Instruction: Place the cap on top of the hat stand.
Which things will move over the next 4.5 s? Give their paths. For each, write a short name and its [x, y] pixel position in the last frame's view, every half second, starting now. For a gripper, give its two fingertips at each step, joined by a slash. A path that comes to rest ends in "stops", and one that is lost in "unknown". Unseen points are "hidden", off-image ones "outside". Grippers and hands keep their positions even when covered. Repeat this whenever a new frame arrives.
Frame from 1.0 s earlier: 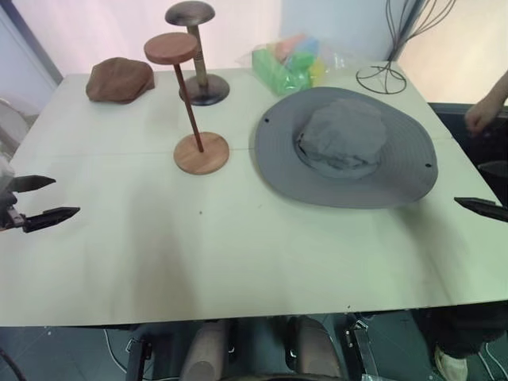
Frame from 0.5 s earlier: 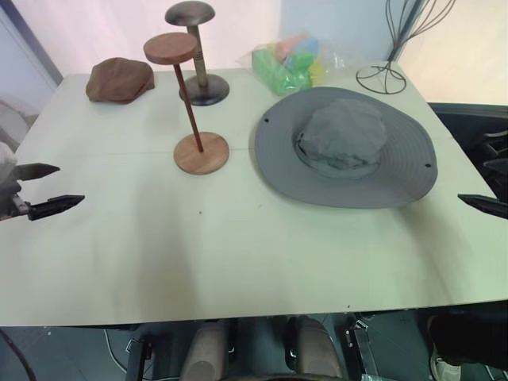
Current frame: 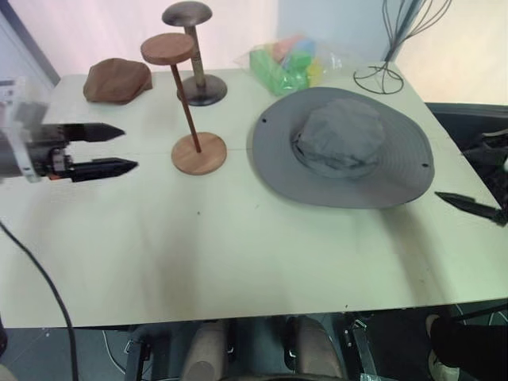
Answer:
grey wide-brimmed hat: [345, 148] [345, 148] [344, 146] [300, 117] [227, 73] [154, 29] [140, 83] [141, 95] [152, 98] [157, 101]
left gripper: [126, 133]/[138, 164] [187, 161]/[182, 199] [192, 161]/[188, 199] [156, 153]/[161, 188] [96, 137]/[115, 168] [37, 121]/[69, 149] [39, 119]/[73, 147] [49, 114]/[83, 143] [30, 124]/[60, 153] [0, 151]/[26, 180]
right gripper: [462, 152]/[434, 192] [379, 187]/[355, 221] [356, 177]/[332, 197] [308, 150]/[299, 159] [249, 107]/[244, 115] [191, 64]/[189, 71] [193, 105]/[194, 109] [198, 107]/[194, 119] [240, 94]/[230, 133] [309, 92]/[301, 146]

